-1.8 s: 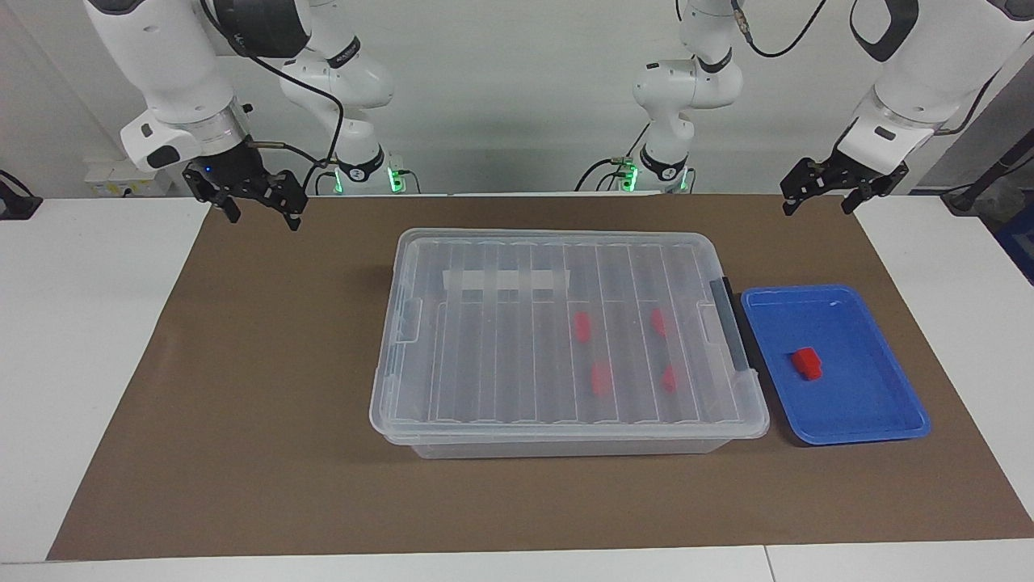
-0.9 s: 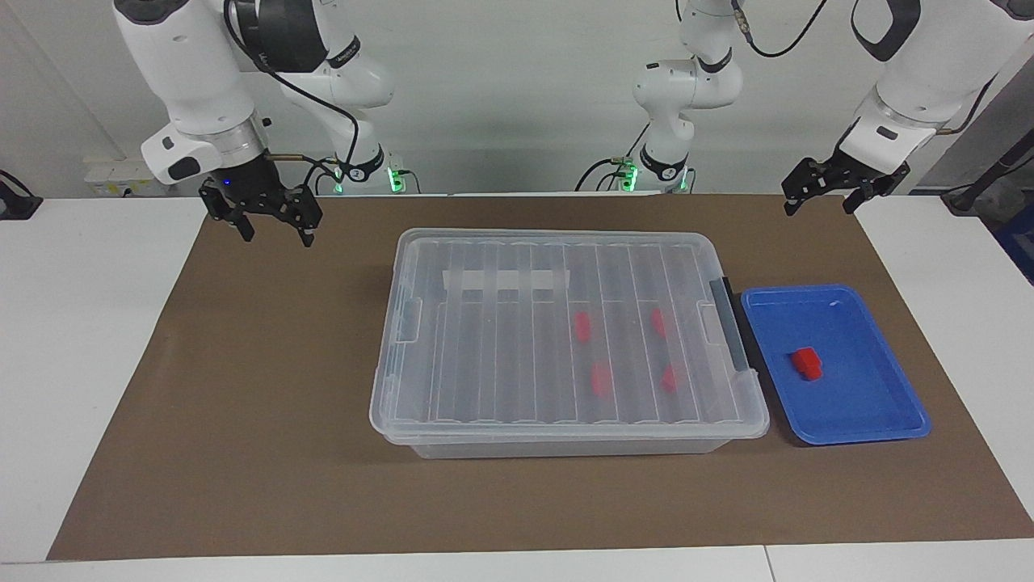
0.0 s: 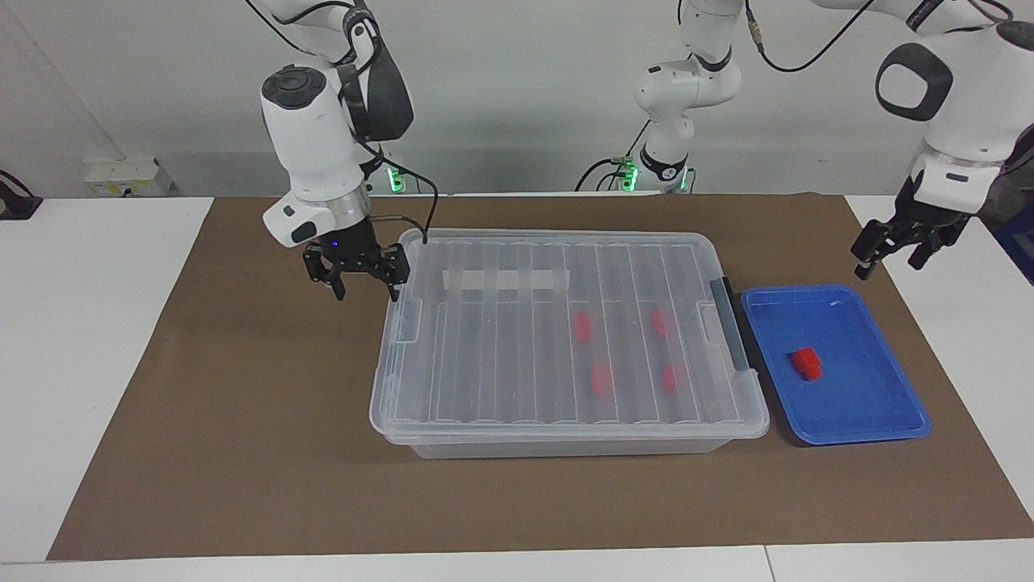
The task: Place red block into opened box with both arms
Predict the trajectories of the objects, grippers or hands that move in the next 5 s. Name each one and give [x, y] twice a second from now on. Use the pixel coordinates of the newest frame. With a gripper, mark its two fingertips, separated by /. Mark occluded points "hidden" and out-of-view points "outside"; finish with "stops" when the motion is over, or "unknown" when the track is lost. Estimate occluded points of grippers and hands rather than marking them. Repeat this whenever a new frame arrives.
clear plastic lid: [562, 330] [562, 330] [545, 330] [499, 330] [458, 329] [432, 328] [423, 328] stops
red block: [806, 362] [806, 362] [809, 363] [811, 364] [809, 365] [813, 358] [825, 321] [799, 275] [729, 261] [676, 299] [651, 335]
robot's left gripper: [867, 274]/[916, 264] [807, 342]/[851, 335] [792, 363]/[832, 358] [801, 361]/[836, 356] [797, 364]/[818, 362] [798, 363]/[814, 361] [821, 317]/[837, 316] [793, 267]/[810, 265] [714, 256]/[732, 254] [656, 304]/[673, 301] [638, 339]/[654, 335]
robot's right gripper: [343, 296]/[393, 297] [360, 297]/[407, 298] [341, 303]/[389, 298] [289, 304]/[339, 294] [255, 306]/[306, 290] [228, 305]/[279, 287] [224, 305]/[274, 286] [220, 280]/[275, 269] [271, 249]/[327, 253] [246, 218]/[304, 227] [238, 212]/[296, 222]

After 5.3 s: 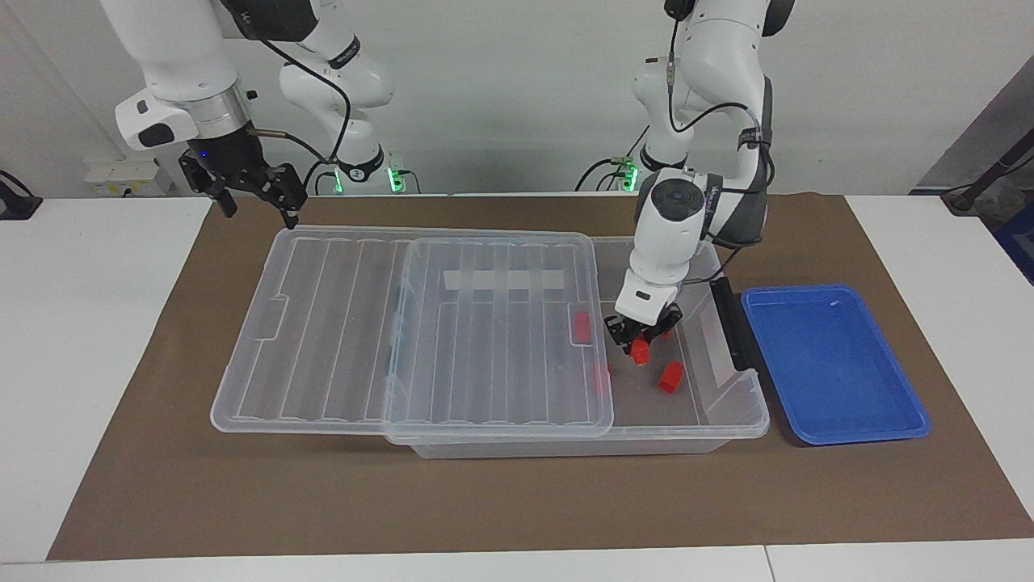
robot's left gripper: [628, 352]/[643, 349] [620, 362]/[635, 359] [623, 361]/[638, 357] [624, 360]/[638, 357] [619, 360]/[644, 354] [621, 355]/[653, 346] [642, 339]/[677, 328] [691, 313]/[728, 296] [784, 265]/[829, 252] [795, 254]/[845, 240] [837, 222]/[883, 204]

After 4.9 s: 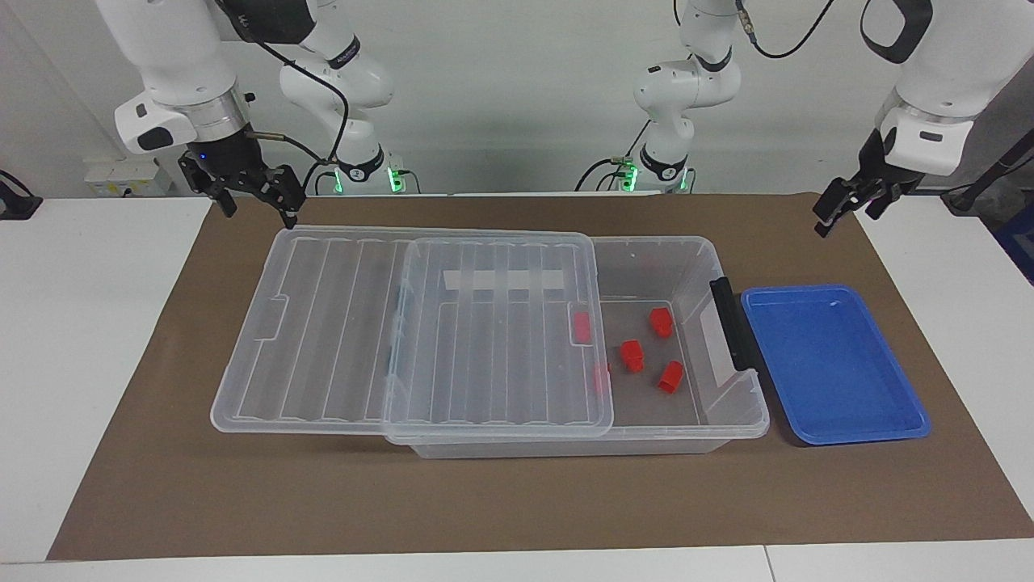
clear plastic lid: [422, 328] [422, 328] [422, 328] [422, 328] [422, 328] [423, 328] [454, 328] [510, 330] [544, 330] [555, 330] [558, 330]
robot's right gripper: [234, 213]/[290, 224] [233, 213]/[291, 223] [231, 214]/[287, 224] [219, 251]/[238, 254] [209, 294]/[209, 294] [229, 332]/[230, 332] [267, 333]/[267, 333] [332, 319]/[332, 319] [365, 310]/[365, 310] [378, 307]/[378, 307] [380, 307]/[381, 307]

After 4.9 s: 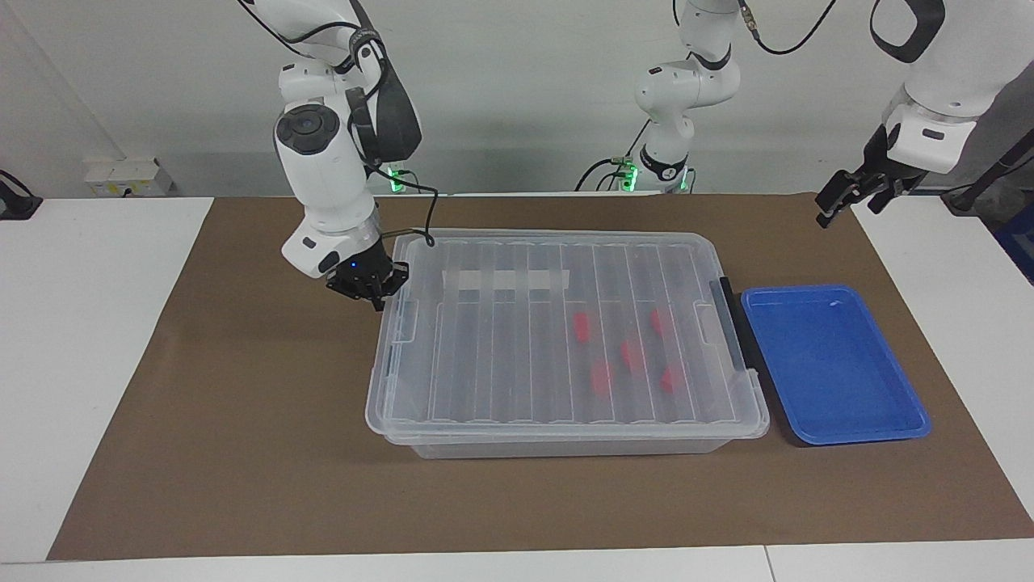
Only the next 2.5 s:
robot's right gripper: [380, 307]/[380, 307] [385, 305]/[385, 305] [381, 303]/[381, 303] [325, 284]/[326, 284] [265, 262]/[296, 267] [229, 219]/[285, 228]

